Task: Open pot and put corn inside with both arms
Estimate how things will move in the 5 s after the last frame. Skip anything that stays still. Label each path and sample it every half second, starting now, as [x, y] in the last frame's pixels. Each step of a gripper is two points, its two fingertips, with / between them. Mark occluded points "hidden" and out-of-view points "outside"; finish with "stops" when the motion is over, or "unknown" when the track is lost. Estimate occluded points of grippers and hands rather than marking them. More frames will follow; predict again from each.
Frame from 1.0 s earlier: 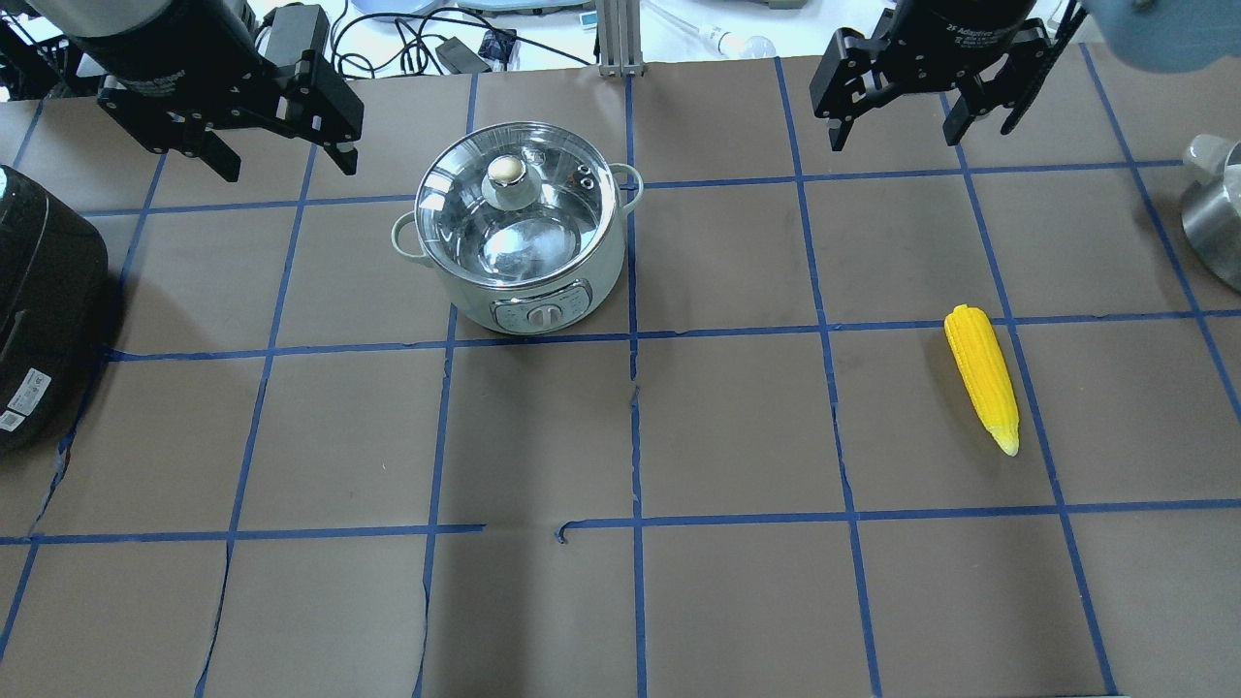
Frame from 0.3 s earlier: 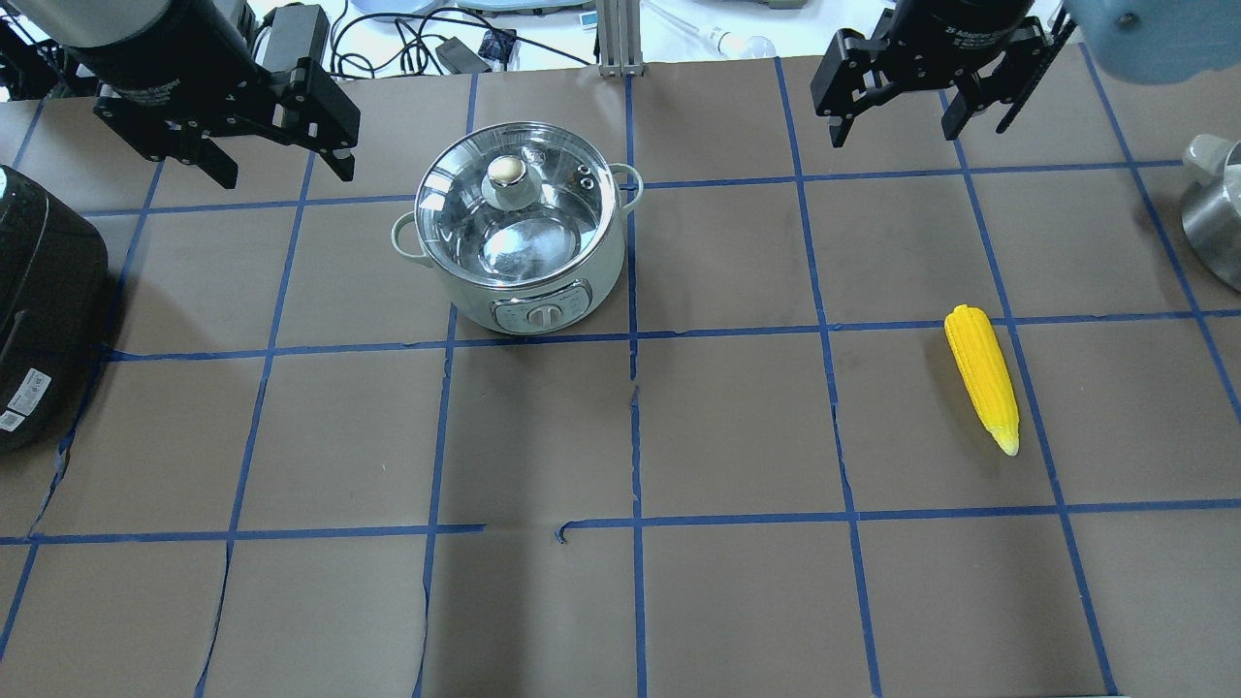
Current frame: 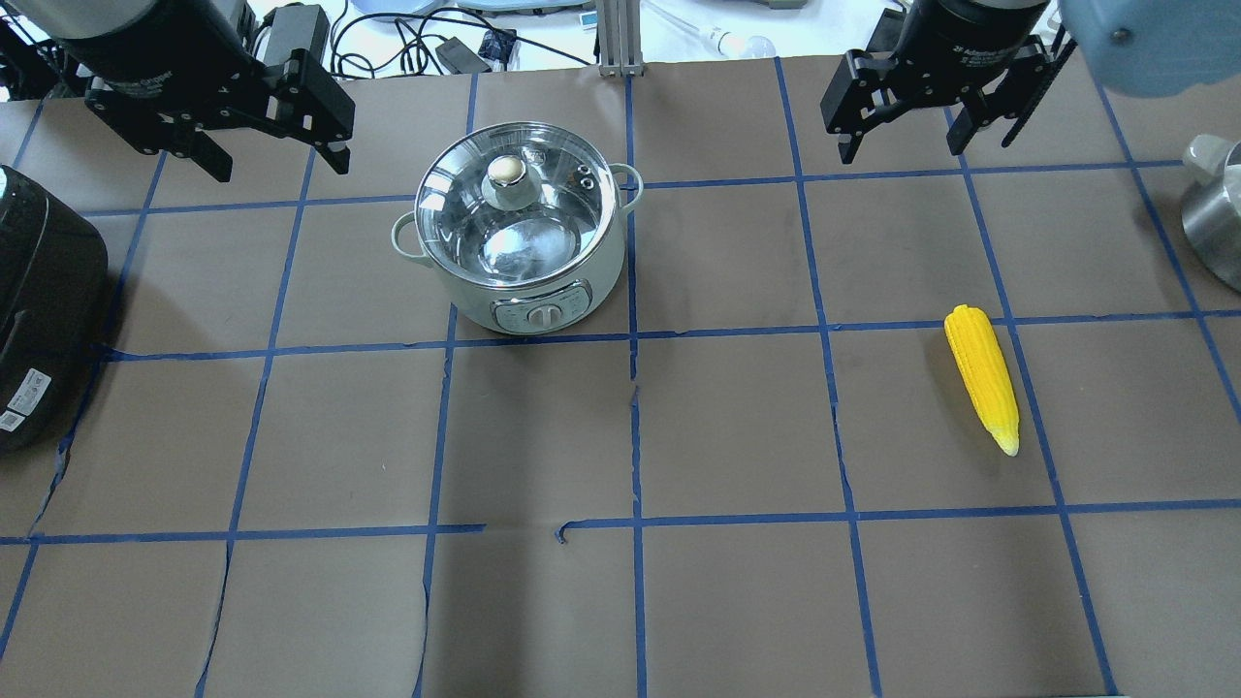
glass pot lid: [516, 202] [516, 202] [516, 202] [516, 202] [516, 202] [516, 202] [516, 202] [516, 202] [514, 202] [466, 193] [360, 174]
yellow corn cob: [983, 376] [983, 376] [983, 376] [983, 376] [983, 376] [983, 376] [983, 376] [983, 376] [984, 377] [983, 362] [977, 325]
robot's left gripper: [234, 173]/[342, 164] [225, 176]/[332, 166] [231, 179]/[337, 169] [246, 163]/[348, 148] [306, 152]/[394, 134] [376, 177]/[453, 163] [423, 181]/[496, 170] [452, 172]/[524, 160] [478, 173]/[532, 166] [478, 150]/[517, 146] [358, 123]/[398, 125]
robot's right gripper: [848, 157]/[948, 150] [894, 209]/[986, 201] [949, 241]/[1036, 238] [953, 289]/[1032, 285] [950, 339]/[1020, 328] [940, 352]/[1005, 340] [936, 359]/[998, 347] [945, 362]/[995, 352] [949, 365]/[997, 356] [959, 363]/[989, 358] [960, 328]/[986, 324]

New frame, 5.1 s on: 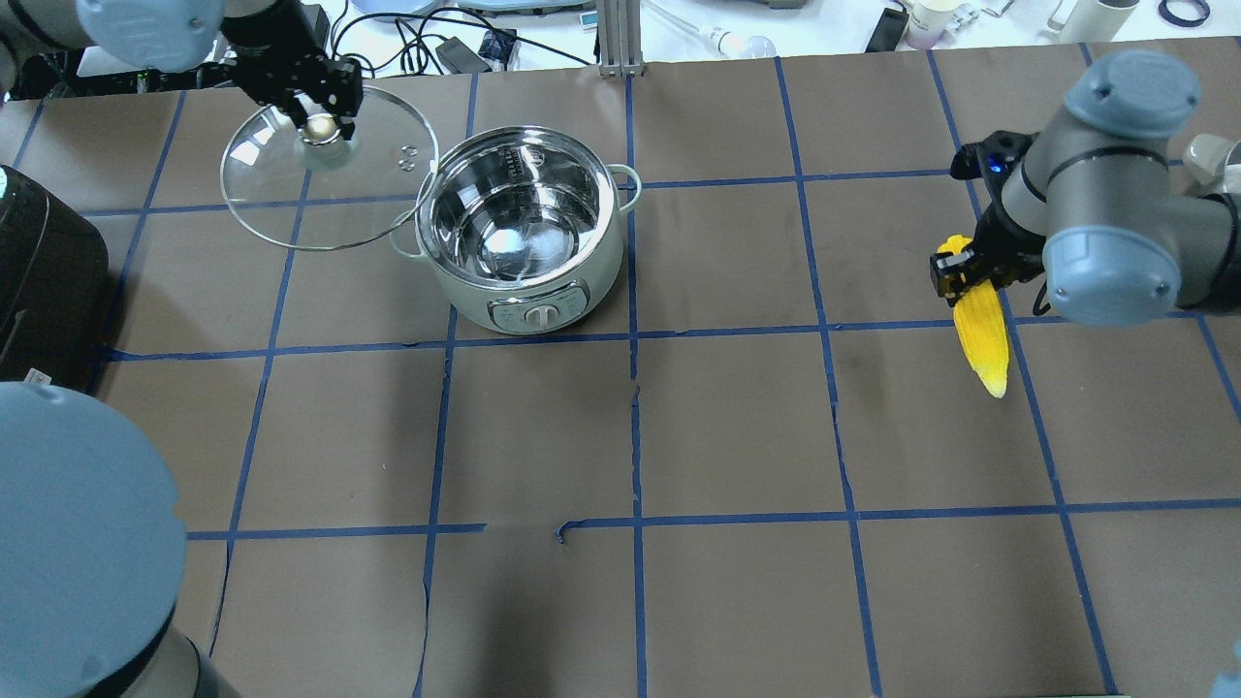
glass pot lid: [330, 169] [290, 235] [266, 292] [275, 310] stops
yellow corn cob: [975, 314] [841, 235] [687, 176] [547, 183] [506, 206] [513, 221] stops
robot's left gripper: [309, 130]/[348, 134] [226, 201]/[259, 210] [247, 270]/[277, 277] [239, 274]/[283, 284] [196, 233]/[257, 247] [124, 197]/[195, 210] [144, 207]/[232, 214] [259, 225]/[363, 216] [291, 206]/[394, 196] [275, 174]/[375, 171] [252, 174]/[353, 171]
robot's right gripper: [949, 303]/[975, 299] [859, 204]/[888, 200] [659, 141]/[689, 142] [520, 148]/[549, 151] [496, 181]/[523, 180] [498, 197]/[526, 197] [481, 172]/[550, 172] [604, 136]/[680, 127] [799, 133]/[884, 121] [863, 190]/[952, 172] [835, 184]/[932, 167]

